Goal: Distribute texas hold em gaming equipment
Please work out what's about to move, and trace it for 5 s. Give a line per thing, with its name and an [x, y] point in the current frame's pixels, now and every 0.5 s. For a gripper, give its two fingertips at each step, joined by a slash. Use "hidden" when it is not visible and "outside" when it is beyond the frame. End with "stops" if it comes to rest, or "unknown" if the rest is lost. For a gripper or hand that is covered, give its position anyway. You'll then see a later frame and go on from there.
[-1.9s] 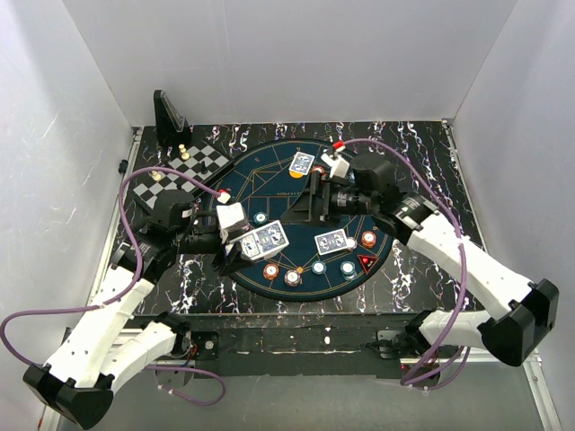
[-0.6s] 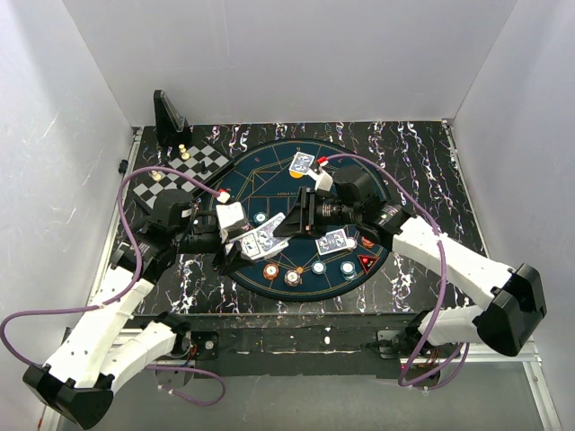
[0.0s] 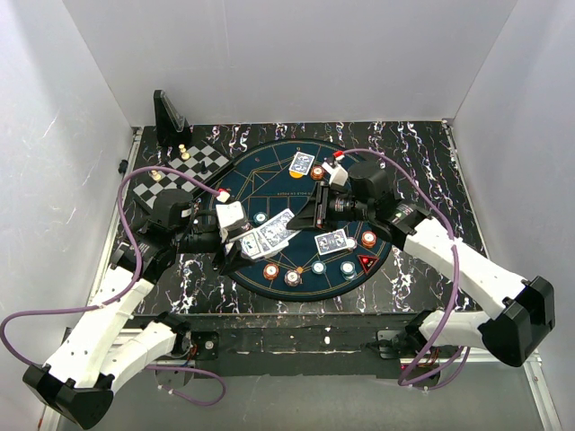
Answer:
blue-backed playing card: [279, 228] [301, 214] [297, 210] hidden hidden hidden hidden hidden hidden hidden hidden
right gripper: [286, 225]/[288, 229] [310, 210]/[312, 213] [305, 206]/[306, 208] [268, 220]/[271, 223] [251, 223]/[257, 227] [253, 220]/[262, 227] [272, 213]/[291, 225] [277, 218]/[293, 228] [275, 224]/[287, 232] [272, 229]/[281, 234] [272, 232]/[278, 235]

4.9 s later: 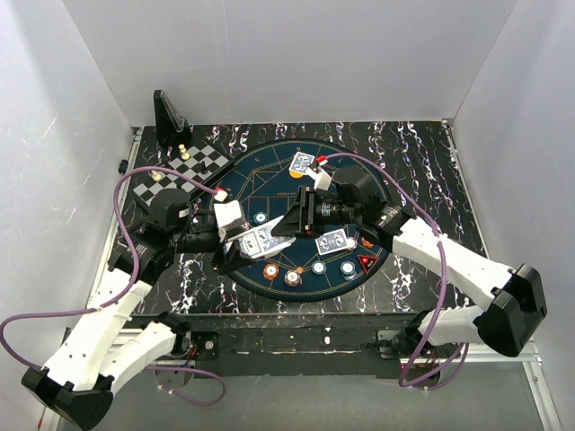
blue-backed playing card: [275, 234] [277, 234] [284, 232] [288, 231] [290, 230] [291, 230] [292, 230] [291, 229] [292, 230] [294, 234] [295, 237]
right gripper: [270, 233]/[277, 236] [279, 229]/[282, 233] [288, 226]/[291, 230] [295, 224]/[297, 228] [295, 225]/[297, 228] [295, 225]/[297, 229] [294, 227]/[297, 230] [290, 237]/[293, 240] [292, 238]/[294, 242] [294, 242]/[297, 245] [297, 244]/[300, 247]

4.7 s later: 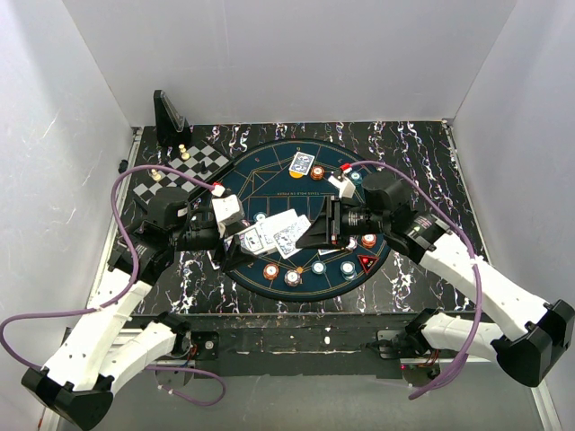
blue-backed playing card: [295, 236] [295, 238] [296, 240] [299, 240] [302, 240] [312, 212] [323, 157] [305, 146] [302, 162] stops
right gripper: [296, 244]/[298, 247] [298, 244]/[301, 247] [301, 245]/[304, 248] [304, 245]/[307, 249] [307, 246]/[310, 249] [316, 218]/[318, 221] [326, 164]/[329, 167] [307, 148]/[310, 151] [304, 146]/[315, 158] [302, 171]/[316, 181] [288, 209]/[300, 216]

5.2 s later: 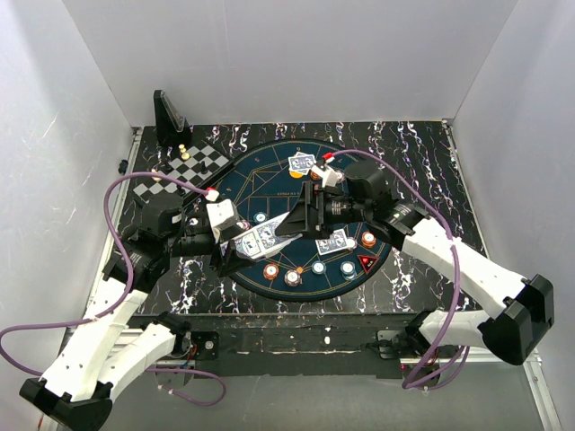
blue-backed playing card: [282, 230] [282, 231] [285, 231] [289, 231] [297, 232] [318, 235] [332, 254] stops
right gripper: [275, 232]/[287, 237] [270, 233]/[276, 236] [277, 231]/[281, 234] [287, 230]/[290, 234] [302, 231]/[304, 235] [324, 233]/[326, 236] [334, 250]/[337, 254] [337, 248]/[342, 252] [338, 238]/[352, 248] [318, 216]/[335, 224] [276, 235]/[289, 238]

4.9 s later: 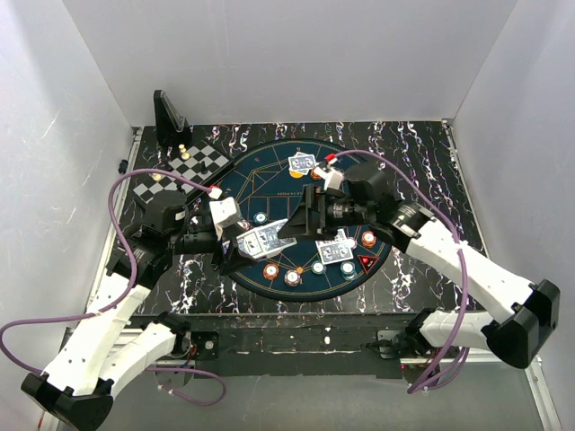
blue-backed playing card: [278, 236] [278, 236] [279, 235] [281, 236] [284, 240] [289, 241] [298, 240] [294, 238] [289, 236] [294, 231] [305, 211]
right gripper: [277, 234]/[291, 238] [269, 236]/[274, 240] [276, 234]/[278, 238] [278, 235]/[280, 239] [279, 241]/[282, 245] [289, 246]/[292, 249] [300, 244]/[303, 248] [298, 238]/[300, 241] [294, 232]/[297, 235] [300, 227]/[303, 231] [314, 208]/[316, 212]

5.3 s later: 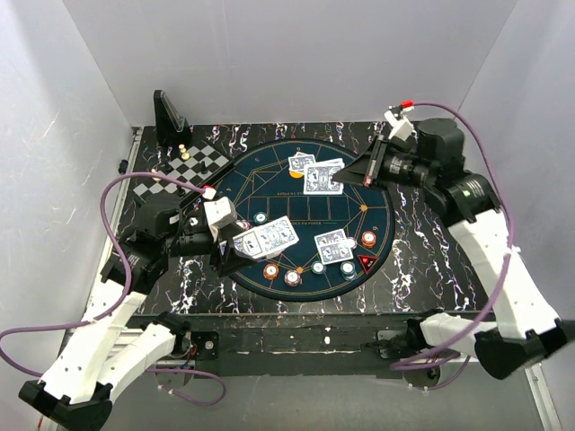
blue-backed playing card: [323, 179] [316, 173] hidden hidden hidden [284, 211] stops
right gripper: [332, 177]/[334, 181] [318, 168]/[322, 170] [280, 186]/[284, 187] [255, 223]/[259, 224] [263, 224]/[268, 224] [281, 206]/[288, 205] [284, 211]/[290, 210] [279, 209]/[287, 209] [280, 210]/[289, 209] stops

